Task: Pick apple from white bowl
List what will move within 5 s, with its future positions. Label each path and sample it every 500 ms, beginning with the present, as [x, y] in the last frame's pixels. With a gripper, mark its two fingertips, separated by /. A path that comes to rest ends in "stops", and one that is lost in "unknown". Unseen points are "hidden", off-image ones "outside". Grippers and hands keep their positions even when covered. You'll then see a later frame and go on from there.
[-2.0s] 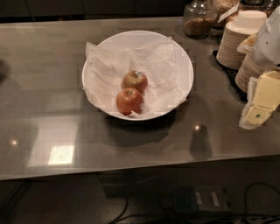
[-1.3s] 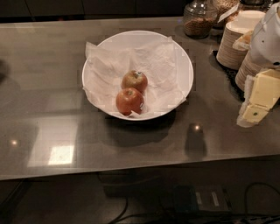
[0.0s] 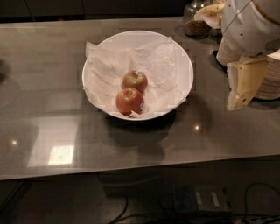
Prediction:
robot gripper: [229, 108]/[195, 17] [215, 107]/[194, 18] [206, 106]/[193, 23] [198, 106]/[192, 30] [196, 105]/[192, 32] [190, 104]/[187, 34] [174, 101]/[169, 36] [164, 90]/[159, 45] [154, 80]/[149, 54] [145, 76]/[141, 60] [138, 85]/[135, 60]

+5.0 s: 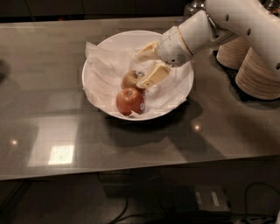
green-red apple: [134, 82] [134, 82] [134, 82] [134, 82] [134, 82] [134, 81] [133, 81] [134, 81] [137, 79] [139, 77] [141, 73]
robot gripper: [138, 85]/[135, 60] [137, 87]/[133, 62] [136, 87]/[131, 64] [135, 88]/[130, 67] [135, 89]/[130, 68] [135, 90]/[130, 69] [134, 90]/[130, 70] [135, 89]/[131, 69] [137, 87]/[133, 65] [139, 84]/[136, 62] [141, 81]/[138, 56]

